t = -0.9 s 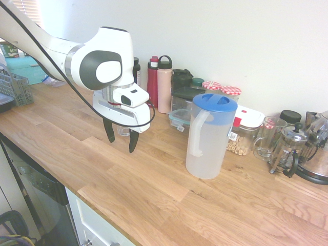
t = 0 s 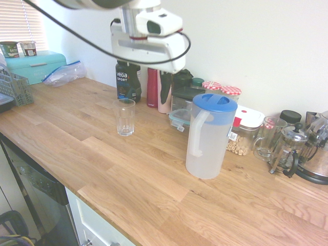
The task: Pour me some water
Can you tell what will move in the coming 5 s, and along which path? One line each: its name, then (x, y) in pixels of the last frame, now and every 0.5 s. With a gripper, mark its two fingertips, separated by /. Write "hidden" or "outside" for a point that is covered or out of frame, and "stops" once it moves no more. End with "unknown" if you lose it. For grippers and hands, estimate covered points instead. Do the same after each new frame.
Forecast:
translucent pitcher with blue lid: (210, 136) (210, 136) (210, 136) (210, 136) (210, 136) (210, 135) (202, 128) (169, 105) (143, 101) (144, 108) (146, 108)
gripper: (168, 98)/(144, 90) (218, 112)/(187, 103) (222, 135)/(193, 126) (218, 135)/(191, 127) (210, 135)/(195, 130) (206, 132)/(203, 131) (211, 125)/(208, 124) (178, 93)/(176, 93) (149, 84)/(147, 85) (145, 85)/(143, 86) (145, 83)/(143, 85)

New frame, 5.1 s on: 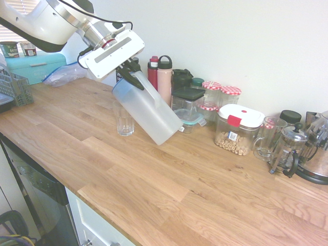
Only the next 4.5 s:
translucent pitcher with blue lid: (147, 108) (149, 109) (147, 110) (154, 104) (183, 109) (212, 121) (226, 133) (224, 136) (222, 138) (221, 140)
gripper: (145, 84)/(143, 85) (146, 86)/(144, 87) (146, 86)/(144, 87) (159, 82)/(157, 83) (198, 98)/(195, 99) (219, 117)/(216, 117) (227, 132)/(224, 132) (223, 140)/(220, 139) (223, 140)/(220, 140) (224, 136)/(210, 133)

